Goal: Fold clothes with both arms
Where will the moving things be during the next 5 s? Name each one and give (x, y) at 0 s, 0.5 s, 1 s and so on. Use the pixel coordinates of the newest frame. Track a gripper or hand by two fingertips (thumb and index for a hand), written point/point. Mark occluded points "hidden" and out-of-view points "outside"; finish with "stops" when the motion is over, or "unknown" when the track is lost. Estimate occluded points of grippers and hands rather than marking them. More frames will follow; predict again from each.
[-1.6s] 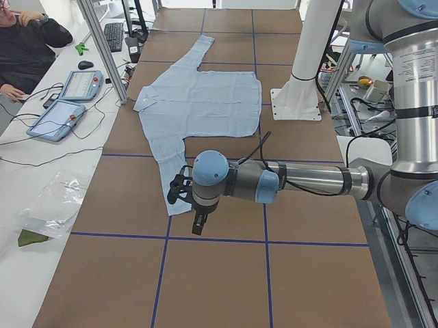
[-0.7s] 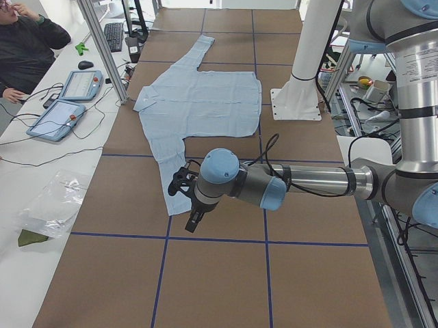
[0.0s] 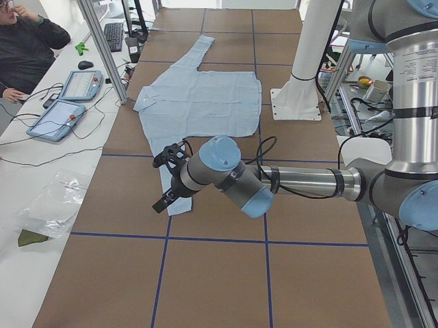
robot's right gripper: (205, 1)/outside (202, 14)/(201, 7) (197, 28)/(196, 23) (200, 33)/(199, 28) (202, 37)/(201, 33) (203, 38)/(203, 35) (203, 38)/(203, 36) (203, 38)/(203, 37) (201, 37)/(201, 37) (191, 34)/(191, 34) (179, 42)/(179, 42)

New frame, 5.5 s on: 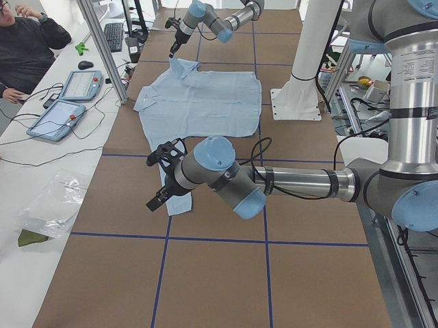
human hand on the right: (20, 14)/(15, 8) (19, 12)/(15, 5) (19, 10)/(15, 3) (18, 12)/(14, 6) (18, 16)/(14, 11) (17, 18)/(12, 13) (14, 17)/(7, 13) (12, 17)/(3, 12) (11, 17)/(3, 13) (10, 18)/(2, 13) (16, 25)/(9, 23)
robot's left gripper: (151, 205)/(170, 187) (150, 202)/(170, 185) (151, 203)/(170, 186) (151, 204)/(171, 187) (151, 205)/(171, 188) (151, 214)/(170, 196) (153, 204)/(171, 187) (163, 204)/(177, 185) (175, 214)/(184, 193) (183, 210)/(188, 191) (185, 213)/(188, 199)
robot's right gripper: (171, 59)/(171, 59) (162, 72)/(162, 72) (164, 84)/(164, 84) (169, 95)/(169, 95) (169, 100)/(170, 100) (161, 93)/(168, 86) (154, 65)/(158, 56) (164, 35)/(164, 28) (174, 24)/(173, 18) stops

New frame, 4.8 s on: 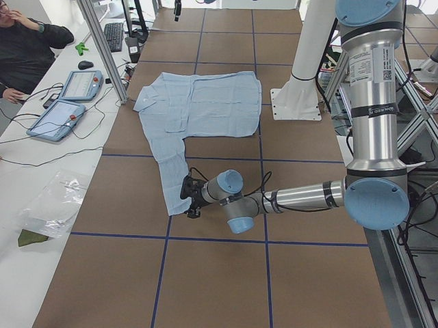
light blue long-sleeved shirt: (194, 116) (194, 116) (194, 116) (194, 116) (194, 115) (195, 113) (196, 110) (197, 108) (198, 107) stops
human hand on the left: (25, 94)/(23, 100) (25, 94)/(23, 100) (25, 94)/(23, 100) (25, 94)/(23, 100) (25, 94)/(23, 100) (30, 85)/(30, 90) (37, 68)/(42, 72) (45, 58)/(51, 60) (54, 48)/(60, 49) (61, 40)/(69, 40) (63, 40)/(71, 42)
human hand on the right: (10, 18)/(1, 14) (26, 38)/(21, 38) (42, 58)/(40, 63) (44, 56)/(43, 63) (42, 48)/(43, 56) (50, 44)/(52, 52) (64, 43)/(68, 49) (63, 47)/(68, 54) (61, 51)/(67, 58) stops
robot's left gripper: (186, 213)/(189, 196) (186, 213)/(189, 199) (189, 212)/(191, 200) (189, 210)/(191, 202) (191, 200)/(191, 200) (180, 156)/(180, 156) (168, 110)/(168, 110) (173, 83)/(173, 82) (177, 74)/(177, 73) (187, 75)/(187, 75) (192, 77)/(195, 66)

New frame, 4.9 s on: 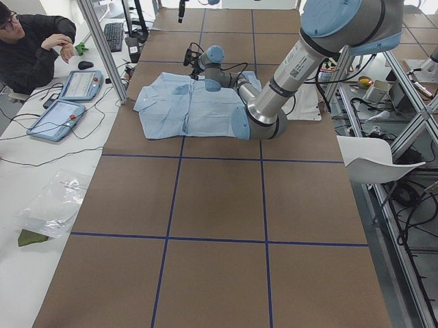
human hand on the left: (64, 41)/(72, 42) (55, 33)/(61, 36) (49, 27)/(53, 30) (48, 25)/(52, 25) (47, 24)/(51, 21) (53, 30)/(58, 31) (61, 36)/(66, 43) (73, 36)/(78, 46) (87, 33)/(93, 39) (91, 39)/(96, 46) (89, 42)/(93, 43)
human hand on the right: (62, 55)/(67, 63) (58, 45)/(66, 52) (55, 37)/(65, 42) (55, 34)/(62, 34) (55, 31)/(59, 27) (56, 31)/(61, 31) (58, 32)/(64, 36) (67, 31)/(73, 32) (81, 30)/(86, 26) (86, 38)/(91, 44) (84, 40)/(87, 46)
robot's left gripper: (192, 76)/(194, 67) (199, 86)/(204, 73) (214, 107)/(219, 93) (242, 129)/(243, 116) (255, 135)/(254, 126) (256, 136)/(255, 129) (255, 137)/(254, 130) (254, 136)/(253, 132) (251, 136)/(251, 134) stops
robot's right gripper: (181, 26)/(181, 20) (192, 43)/(194, 37) (225, 59)/(227, 54) (239, 63)/(241, 57) stops

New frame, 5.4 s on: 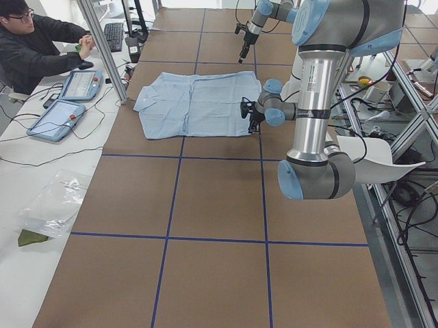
light blue long-sleeved shirt: (199, 105) (199, 105) (199, 105) (199, 105) (199, 105) (199, 105) (199, 105) (203, 102) (209, 99) (208, 100) (204, 102)
human hand on the left: (87, 44)/(90, 40) (40, 26)/(44, 22) (18, 31)/(17, 26) (20, 32)/(19, 25) (28, 31)/(28, 23) (42, 35)/(45, 31) (61, 43)/(66, 45) (69, 47)/(75, 52) (71, 49)/(77, 55) stops
human hand on the right: (81, 41)/(84, 47) (56, 48)/(59, 56) (50, 58)/(51, 66) (49, 59)/(50, 67) (50, 58)/(51, 66) (55, 59)/(56, 67) (62, 61)/(63, 70) (66, 61)/(67, 70) (68, 60)/(70, 69) stops
robot's left gripper: (250, 133)/(249, 130) (249, 131)/(249, 131) (249, 130)/(249, 130) (249, 129)/(249, 129) (249, 129)/(249, 129) (249, 128)/(249, 128) (249, 125)/(249, 125) (249, 119)/(249, 118) (262, 102)/(262, 102) (263, 93)/(263, 93) (224, 93)/(224, 93)
robot's right gripper: (240, 63)/(241, 57) (240, 65)/(241, 58) (240, 66)/(242, 61) (243, 70)/(244, 65) (248, 74)/(249, 70) (252, 75)/(252, 72) (252, 73)/(252, 73) (252, 69)/(252, 69) (261, 47)/(261, 47) (260, 41)/(260, 41) (237, 45)/(237, 45)

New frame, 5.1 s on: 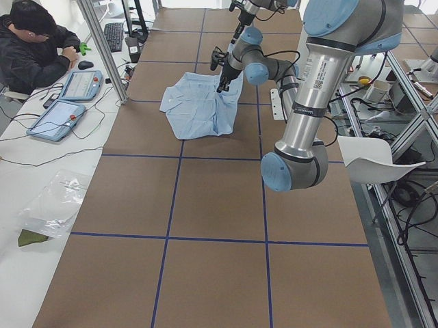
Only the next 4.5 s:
human hand on the left: (72, 50)/(78, 56) (72, 50)/(78, 56) (72, 50)/(79, 56) (79, 53)/(87, 58) (86, 55)/(96, 59) (88, 56)/(98, 60) (79, 56)/(88, 60) (74, 55)/(81, 60) stops
human hand on the right: (69, 60)/(70, 68) (69, 60)/(70, 68) (69, 60)/(70, 68) (67, 59)/(69, 66) (66, 57)/(68, 63) (63, 55)/(65, 61) (60, 53)/(57, 59) (58, 51)/(53, 58) stops
robot's left gripper: (219, 92)/(219, 92) (193, 93)/(193, 93) (177, 115)/(177, 115) (172, 123)/(172, 123) (174, 126)/(174, 126) (174, 128)/(174, 128) (171, 129)/(173, 127) (180, 129)/(187, 117) (208, 131)/(213, 117) (220, 134)/(222, 122)
robot's right gripper: (233, 44)/(233, 44) (207, 47)/(207, 47) (192, 60)/(192, 60) (187, 63)/(187, 63) (185, 65)/(185, 65) (185, 65)/(185, 65) (185, 66)/(186, 63) (185, 66)/(187, 58) stops

